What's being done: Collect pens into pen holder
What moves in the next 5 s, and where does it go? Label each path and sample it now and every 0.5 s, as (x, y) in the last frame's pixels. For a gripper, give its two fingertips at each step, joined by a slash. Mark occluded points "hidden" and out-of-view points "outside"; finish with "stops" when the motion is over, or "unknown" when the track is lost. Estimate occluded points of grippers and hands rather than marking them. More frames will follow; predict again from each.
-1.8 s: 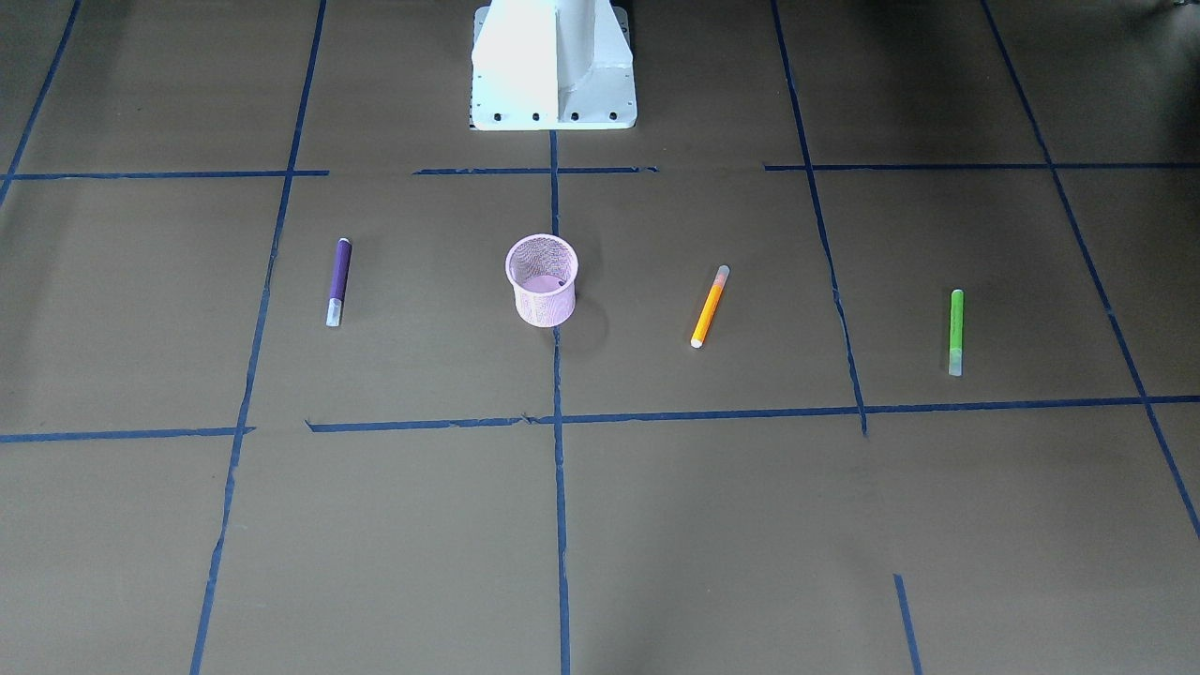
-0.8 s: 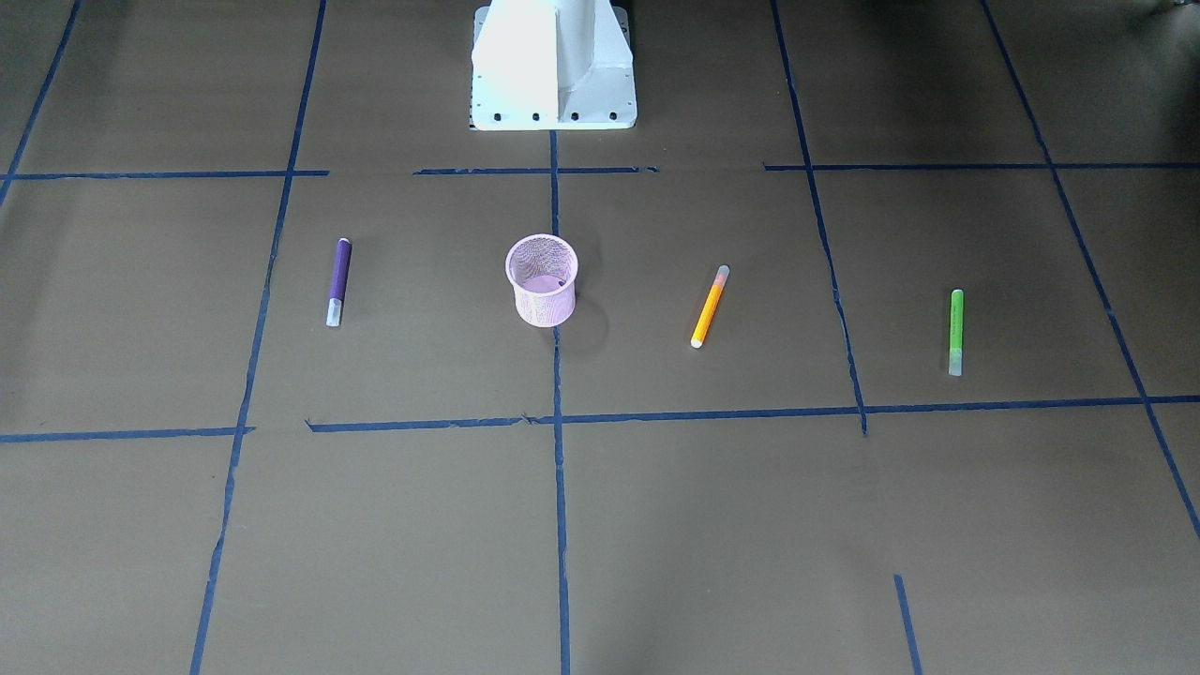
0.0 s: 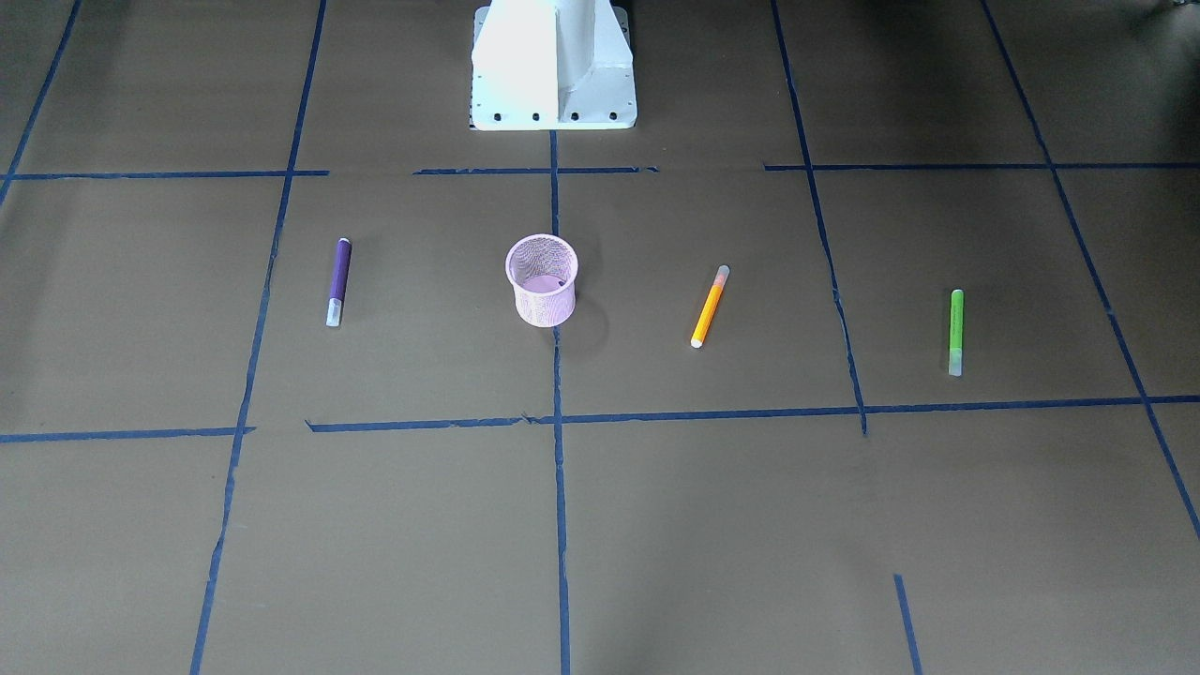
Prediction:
green pen: (956, 332) (956, 332) (956, 332) (956, 332) (956, 332) (956, 332) (956, 332) (956, 332) (956, 332) (953, 332) (925, 326)
robot's left gripper: outside outside (1155, 283)/(1081, 260) (1058, 316)/(993, 298) (1012, 335)/(949, 323) (1000, 349)/(938, 338) (997, 360)/(936, 350) (983, 360)/(923, 348) (980, 358)/(927, 348) (973, 357)/(934, 350) (958, 355)/(947, 354)

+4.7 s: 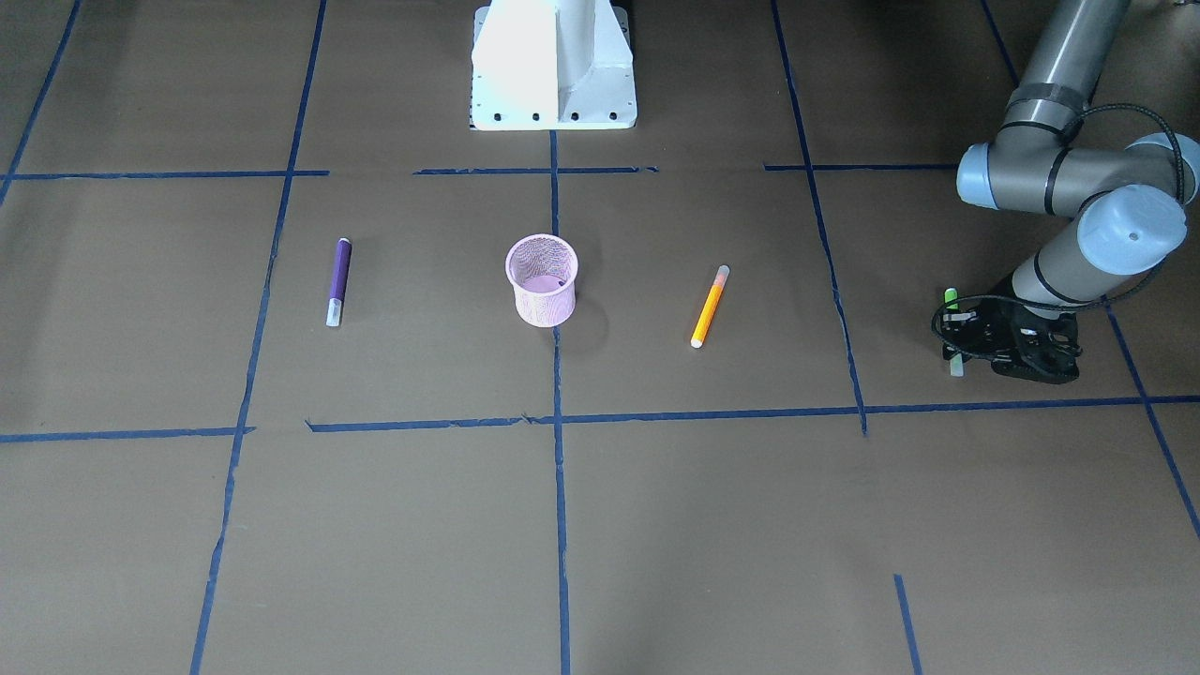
green pen: (952, 332) (909, 323) (865, 314) (822, 306) (734, 259) (646, 212) (580, 189) (565, 217) (549, 245) (538, 264) (538, 261)
robot's left gripper: (958, 356)/(946, 354) (955, 354)/(944, 352) (916, 358)/(903, 354) (828, 324)/(814, 317) (711, 263)/(699, 252) (632, 206)/(622, 194) (566, 206)/(556, 194) (544, 230)/(533, 219) (535, 276)/(524, 266) stops

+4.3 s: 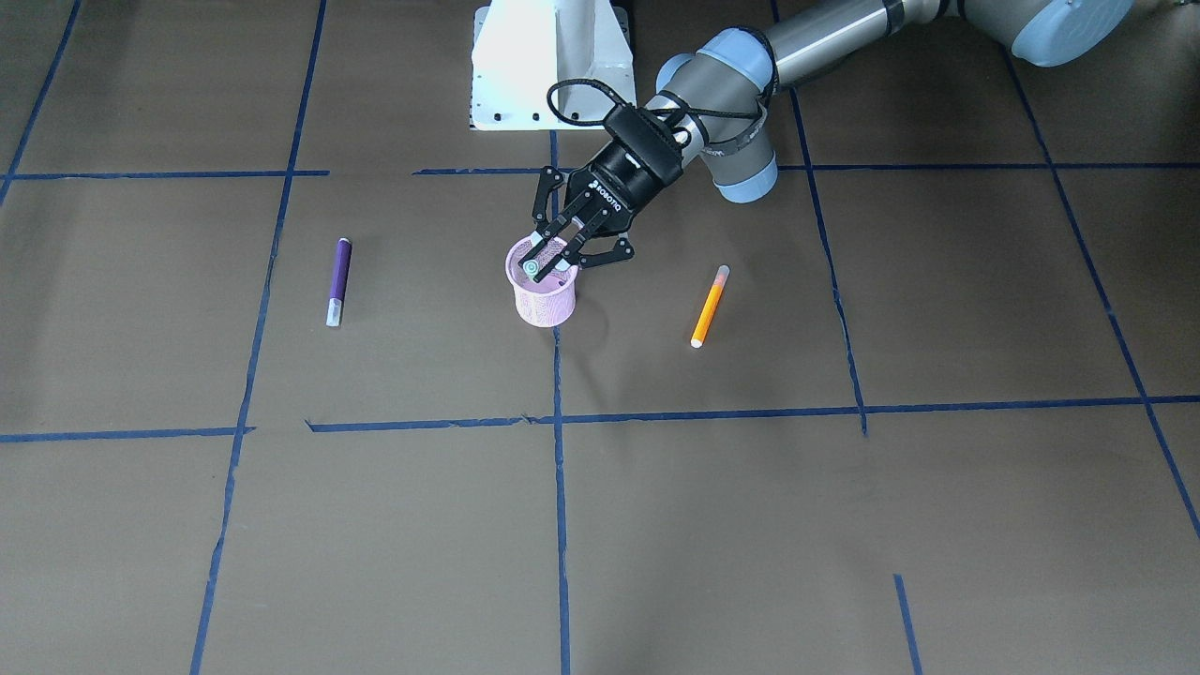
robot's left gripper: (533, 280)/(522, 269) (538, 280)/(527, 270) (537, 273)/(527, 263) (538, 272)/(526, 260) (551, 279)/(515, 242) (569, 280)/(513, 222) (652, 314)/(588, 256) (806, 337)/(740, 288) (985, 324)/(920, 287) (1017, 306)/(954, 272) (1021, 303)/(957, 269)

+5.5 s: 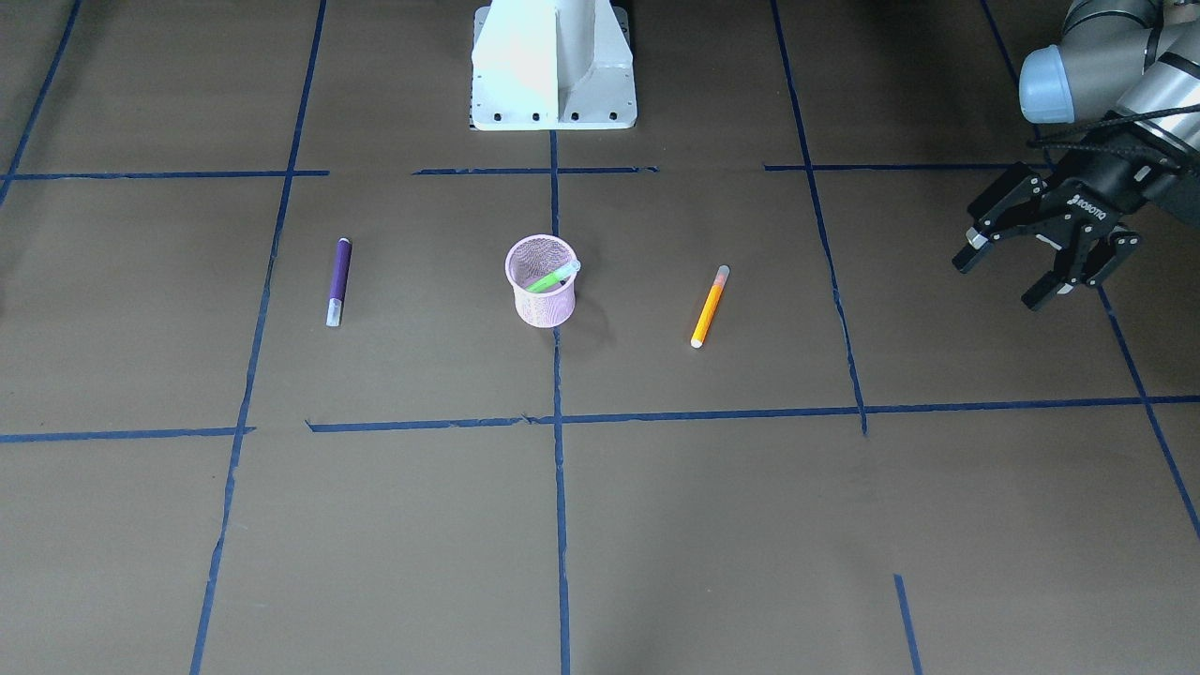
yellow pen: hidden hidden hidden hidden hidden hidden hidden hidden (432, 278) (479, 266) (525, 254)
robot's left gripper: (1023, 304)/(959, 270) (1023, 304)/(959, 271) (1024, 305)/(959, 271) (1024, 305)/(960, 271) (1005, 305)/(942, 275) (930, 299)/(870, 272) (831, 303)/(770, 276) (768, 301)/(706, 276) stops
robot's right gripper: outside outside outside outside outside outside (119, 336)/(101, 344) (293, 317)/(277, 326) (460, 277)/(445, 286) (534, 246)/(520, 254) (550, 245)/(536, 253)

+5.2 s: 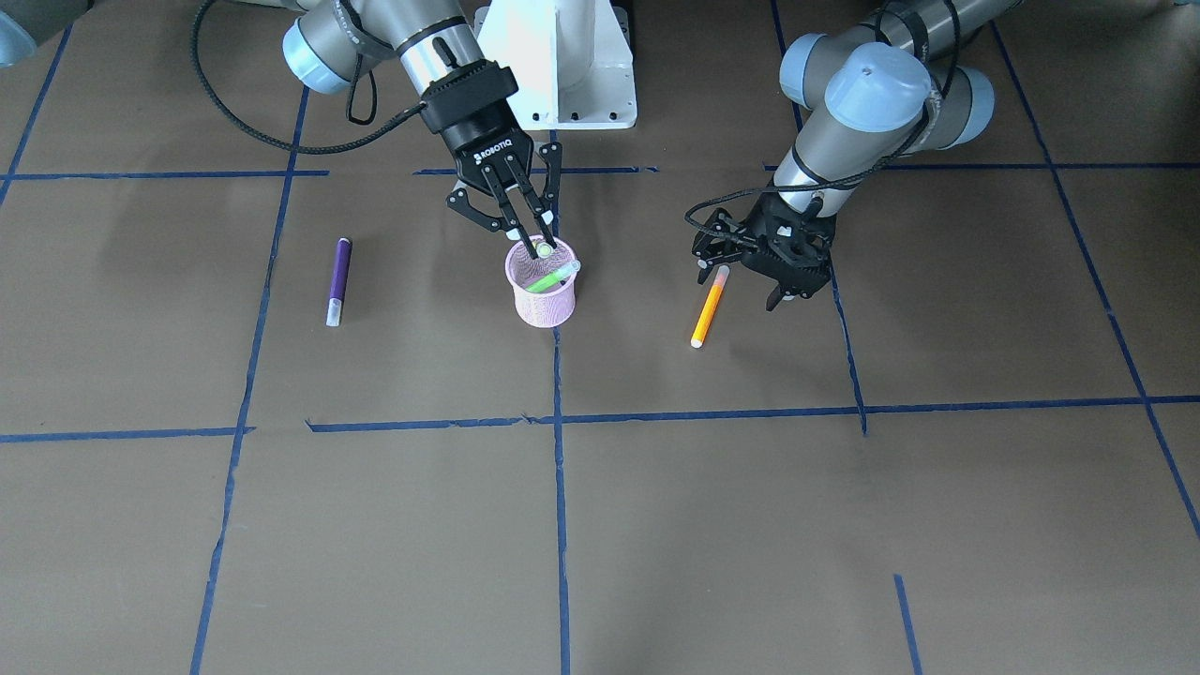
yellow pen: (542, 249) (545, 253) (547, 257) (550, 262) (545, 276) (538, 289) stops
robot's left gripper: (766, 305)/(704, 281) (766, 306)/(704, 282) (768, 308)/(706, 285) (767, 309)/(705, 285) (768, 310)/(706, 286) (763, 309)/(700, 285) (748, 313)/(686, 289) (735, 322)/(675, 300) (735, 322)/(674, 300) (725, 314)/(666, 293) (727, 316)/(669, 297)
robot's right gripper: (553, 252)/(539, 259) (557, 258)/(544, 265) (558, 258)/(545, 265) (559, 265)/(546, 272) (571, 260)/(546, 274) (587, 234)/(522, 272) (544, 254)/(474, 293) (425, 263)/(343, 289) (348, 283)/(264, 295) (298, 299)/(214, 304) (295, 298)/(211, 303)

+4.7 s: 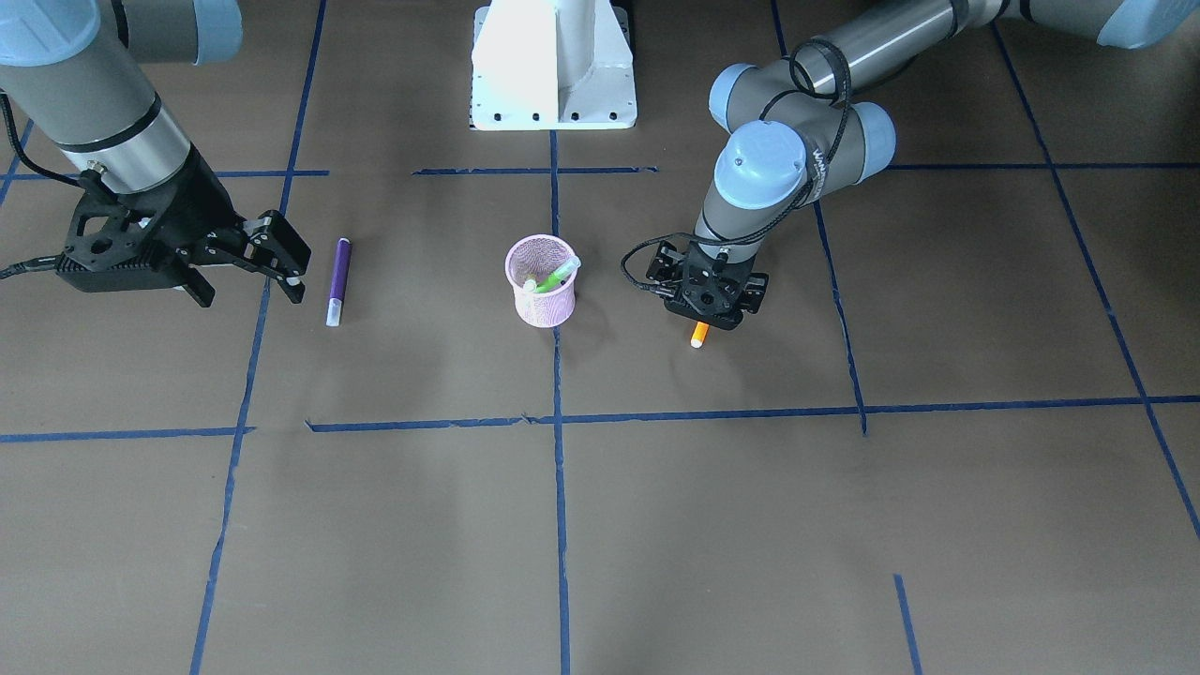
orange pen: (711, 306) (711, 306) (711, 306) (711, 306) (711, 306) (703, 299) (695, 292) (664, 272) (582, 223) (563, 242) (547, 257)
robot's left gripper: (725, 314)/(667, 294) (730, 321)/(673, 303) (731, 329)/(681, 314) (719, 329)/(684, 319) (705, 326)/(694, 323) (709, 330)/(698, 327) (710, 331)/(697, 326) (649, 270)/(636, 261) (579, 240)/(568, 228) (553, 263)/(544, 250) (539, 261)/(531, 249)
robot's right gripper: (296, 299)/(212, 304) (294, 298)/(210, 302) (293, 298)/(209, 303) (291, 297)/(207, 302) (286, 298)/(202, 301) (281, 292)/(198, 296) (266, 283)/(186, 285) (257, 293)/(179, 291) (262, 302)/(186, 297) (282, 299)/(207, 294) (284, 298)/(209, 293)

